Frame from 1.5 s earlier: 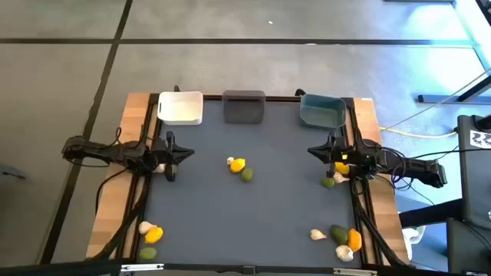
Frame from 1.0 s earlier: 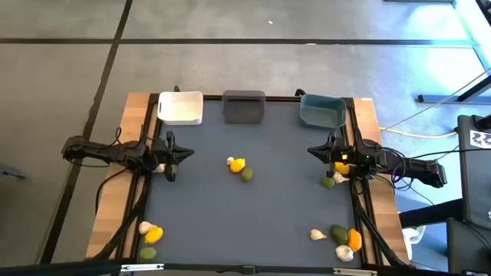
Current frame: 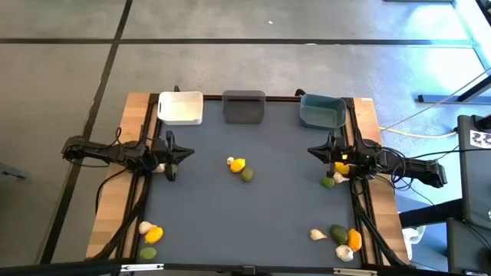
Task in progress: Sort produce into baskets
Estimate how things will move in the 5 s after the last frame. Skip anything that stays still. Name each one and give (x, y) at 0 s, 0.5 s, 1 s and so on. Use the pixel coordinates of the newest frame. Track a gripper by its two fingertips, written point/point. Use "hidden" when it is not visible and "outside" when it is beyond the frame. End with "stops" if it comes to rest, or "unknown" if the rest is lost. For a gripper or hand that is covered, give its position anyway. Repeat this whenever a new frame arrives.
robot's left gripper: (194, 152)/(194, 152) (191, 146)/(191, 146) (192, 135)/(192, 135) (206, 125)/(206, 125) (220, 134)/(220, 134) (225, 147)/(227, 155) (230, 156)/(232, 164) (229, 155)/(231, 161) (229, 156)/(231, 161) stops
robot's right gripper: (308, 151)/(308, 150) (308, 148)/(308, 147) (310, 142)/(310, 142) (310, 142)/(310, 141) (314, 142)/(314, 141) (309, 148)/(309, 148) (297, 151)/(297, 151) (290, 151)/(290, 151) stops

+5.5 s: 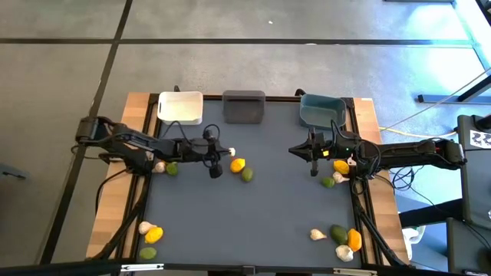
small white garlic: (231, 152) (216, 136) (201, 119) hidden hidden hidden hidden hidden hidden (183, 117) (183, 117)
robot's left gripper: (231, 152)/(231, 152) (216, 133)/(216, 133) (203, 116)/(203, 116) (191, 106)/(191, 106) (186, 105)/(187, 105) (184, 109)/(184, 109) (182, 110)/(184, 110) (186, 108)/(190, 110) (202, 107)/(208, 111) (221, 131)/(224, 139) (231, 153)/(233, 162)

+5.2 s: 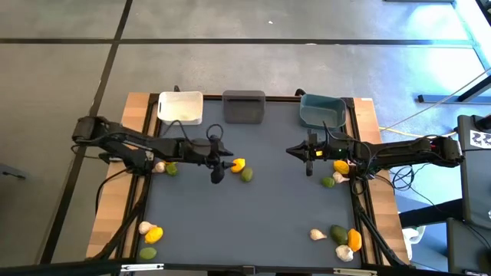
yellow lemon: (238, 165) (237, 166) (237, 166) (237, 166) (238, 166) (239, 164) (236, 141) (238, 116) (240, 100) stops
robot's left gripper: (234, 156)/(236, 165) (238, 161)/(240, 170) (238, 162)/(240, 171) (238, 160)/(241, 169) (235, 162)/(238, 173) (237, 164)/(238, 170) (234, 139)/(237, 147) (234, 113)/(239, 120) (236, 100)/(241, 106) (233, 102)/(239, 107) (233, 106)/(239, 111)

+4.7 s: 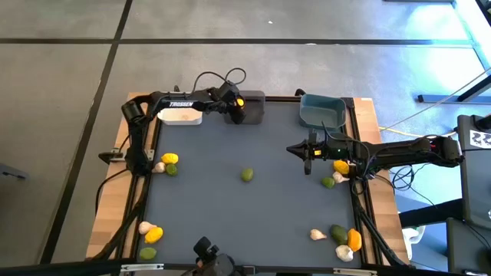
yellow lemon: (341, 166) (341, 166) (341, 166) (341, 166) (341, 166) (341, 166) (341, 166) (341, 167) (341, 168) (341, 167) (327, 160)
robot's left gripper: (234, 105)/(239, 110) (233, 106)/(239, 111) (232, 104)/(240, 112) (238, 101)/(244, 112) (228, 127)/(232, 140) (230, 145)/(233, 157) stops
robot's right gripper: (287, 149)/(287, 148) (287, 149)/(287, 149) (287, 149)/(287, 149) (287, 149)/(287, 148) (294, 143)/(295, 142) (315, 145)/(315, 144) (332, 155)/(333, 154) (337, 166)/(342, 156) (339, 173)/(343, 162) (338, 172)/(341, 164) (325, 163)/(326, 158)

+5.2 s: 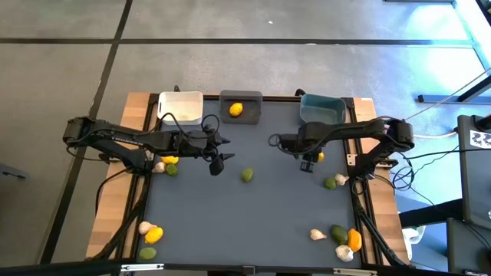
yellow lemon: (317, 156) (279, 157) (255, 160) (247, 163) (246, 163) (246, 162) (244, 147) (238, 121) (235, 106) (232, 101) (229, 106)
robot's left gripper: (231, 143)/(234, 155) (233, 144)/(237, 156) (246, 155)/(248, 168) (250, 158)/(251, 171) (250, 161)/(250, 169) (249, 159)/(250, 168) (247, 144)/(249, 152) (238, 119)/(242, 126) (233, 105)/(238, 110) (228, 103)/(233, 106) (227, 102)/(234, 108)
robot's right gripper: (312, 156)/(313, 151) (273, 157)/(274, 151) (255, 164)/(255, 158) (247, 168)/(247, 162) (246, 168)/(246, 160) (253, 170)/(253, 155) (277, 172)/(278, 160) (283, 171)/(286, 160) stops

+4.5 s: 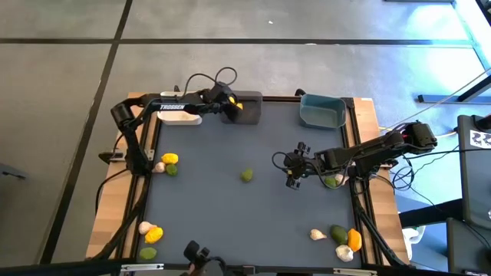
yellow lemon: (232, 101) (229, 106) (227, 112) stops
robot's left gripper: (228, 103)/(233, 106) (227, 102)/(234, 108) (229, 100)/(237, 108) (245, 121)/(249, 133) (249, 152)/(252, 164) (247, 162)/(252, 173) (244, 166)/(248, 177) (243, 171)/(246, 180) (244, 170)/(246, 178) (250, 173)/(250, 182) (259, 173)/(259, 183)
robot's right gripper: (282, 170)/(286, 159) (282, 170)/(286, 159) (282, 170)/(286, 159) (282, 170)/(286, 159) (282, 170)/(286, 159) (282, 170)/(286, 159) (282, 170)/(286, 159) (283, 169)/(286, 159) (282, 168)/(286, 157) (267, 175)/(267, 163) (261, 181)/(260, 168)

